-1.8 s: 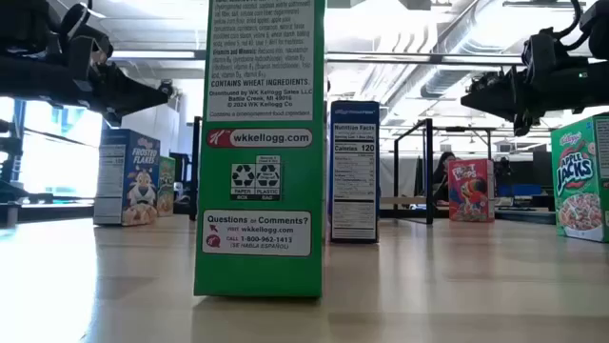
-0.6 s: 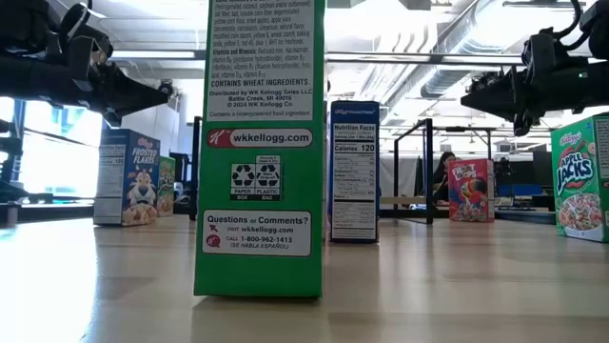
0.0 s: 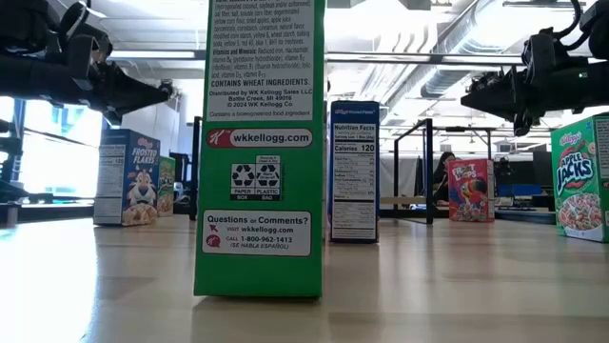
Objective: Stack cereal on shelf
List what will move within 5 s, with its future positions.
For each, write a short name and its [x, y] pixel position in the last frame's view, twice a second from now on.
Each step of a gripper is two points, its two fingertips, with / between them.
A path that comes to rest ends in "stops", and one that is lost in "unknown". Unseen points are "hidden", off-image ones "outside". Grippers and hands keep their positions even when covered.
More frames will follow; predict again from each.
robot's left gripper: [171, 91]/[171, 91] [169, 58]/[169, 58] [161, 29]/[161, 29] [166, 38]/[166, 38] [180, 24]/[179, 22] [203, 17]/[200, 6] [219, 52]/[217, 36] [182, 72]/[189, 48] [152, 98]/[164, 80] [125, 109]/[147, 93] [124, 122]/[151, 116]

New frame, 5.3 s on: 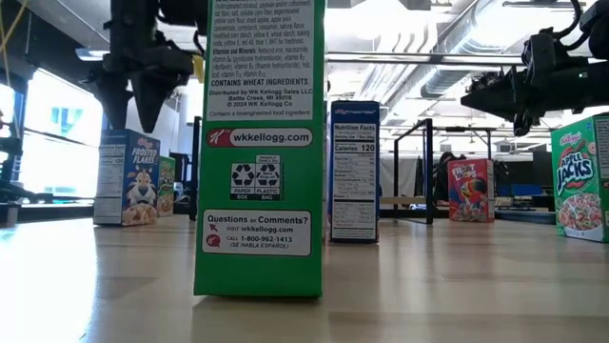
blue Frosted Flakes box: [127, 177] [127, 177] [128, 177] [156, 129] hidden hidden hidden hidden hidden hidden hidden
robot's left gripper: [125, 133]/[152, 131] [127, 143]/[152, 144] [130, 142]/[146, 141] [162, 95]/[167, 84] [227, 62]/[228, 50] [256, 101]/[252, 98] [264, 125]/[263, 126] [262, 128]/[260, 128] [264, 142]/[262, 141] [266, 142]/[264, 142] [266, 129]/[264, 129]

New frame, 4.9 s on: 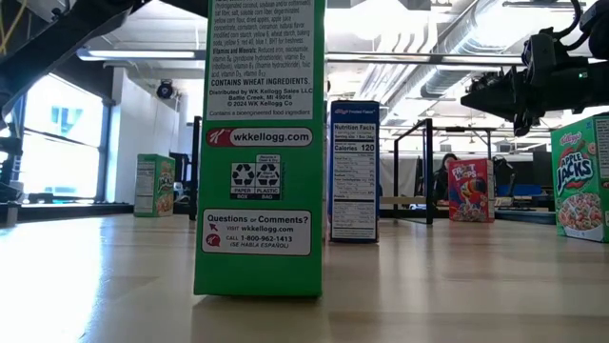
robot's left gripper: [266, 133]/[264, 133] [267, 101]/[267, 99] [272, 136]/[272, 135] [259, 165]/[260, 165] [254, 163]/[255, 163] [252, 161]/[252, 161] [260, 136]/[261, 137] [306, 59]/[306, 58] [291, 58]/[291, 56] [269, 54]/[269, 53] [268, 58]/[268, 58]
robot's right gripper: [461, 102]/[461, 102] [461, 102]/[461, 102] [461, 102]/[461, 102] [461, 102]/[461, 102] [461, 102]/[461, 102] [461, 102]/[461, 102] [461, 102]/[461, 102] [461, 102]/[461, 102] [461, 102]/[461, 102] [461, 101]/[461, 101] [467, 65]/[467, 65]

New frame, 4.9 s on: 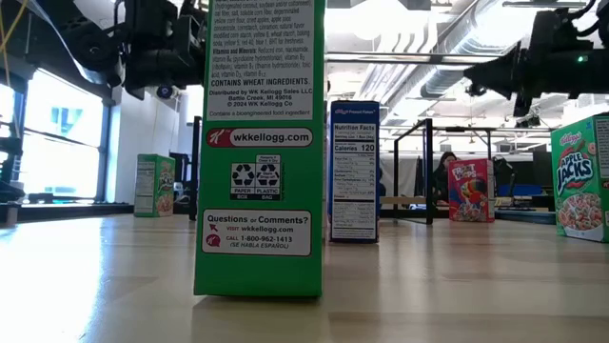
robot's left gripper: [268, 58]/[268, 58] [268, 59]/[268, 59] [268, 64]/[268, 63] [268, 67]/[268, 66] [268, 71]/[268, 71] stops
robot's right gripper: [464, 72]/[464, 72] [461, 57]/[464, 62] [437, 104]/[457, 108] [444, 133]/[464, 134] [455, 157]/[474, 156] [463, 163]/[482, 163] [464, 163]/[483, 164] [476, 174]/[495, 174] [480, 169]/[491, 170] [466, 141]/[481, 142] [462, 142]/[490, 142]

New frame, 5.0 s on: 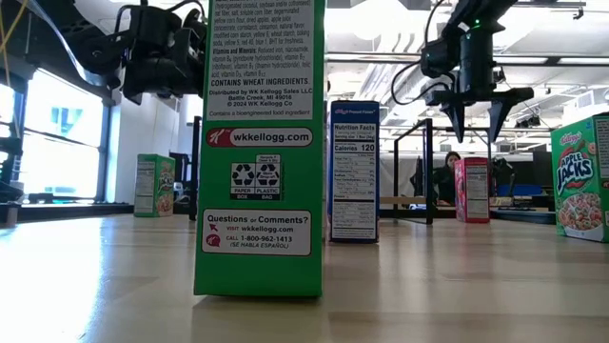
robot's right gripper: [462, 142]/[490, 142] [455, 149]/[484, 148] [454, 167]/[482, 164] [454, 169]/[482, 166] [454, 169]/[482, 166] [454, 168]/[481, 167] [457, 169]/[487, 166] [451, 169]/[483, 167] [464, 177]/[496, 174] [459, 176]/[492, 171] [466, 175]/[488, 172]

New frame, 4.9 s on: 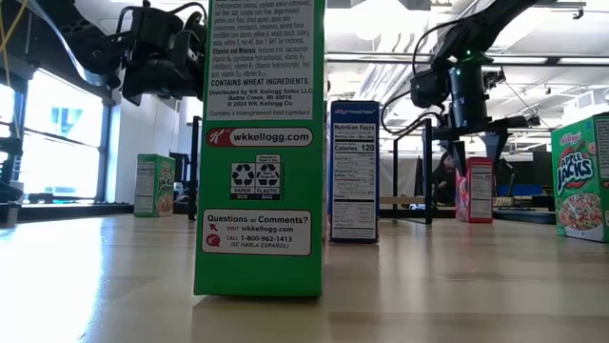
red Froot Loops box: [474, 190] [476, 188] [463, 132] [450, 77] hidden hidden hidden hidden hidden hidden hidden
robot's left gripper: [264, 78]/[264, 78] [264, 78]/[264, 78] [264, 78]/[264, 78] [264, 78]/[264, 78] [264, 78]/[264, 78] [264, 78]/[264, 78] [264, 78]/[264, 78] [264, 78]/[264, 78] [264, 78]/[264, 78] [285, 71]/[285, 71] [331, 92]/[331, 92]
robot's right gripper: [465, 175]/[490, 171] [470, 172]/[483, 170] [478, 142]/[491, 141] [449, 61]/[459, 63] [344, 48]/[349, 53] [324, 125]/[328, 127] [331, 141]/[336, 140] [329, 141]/[336, 140] [359, 99]/[359, 99] [363, 86]/[363, 86] [382, 94]/[382, 94]

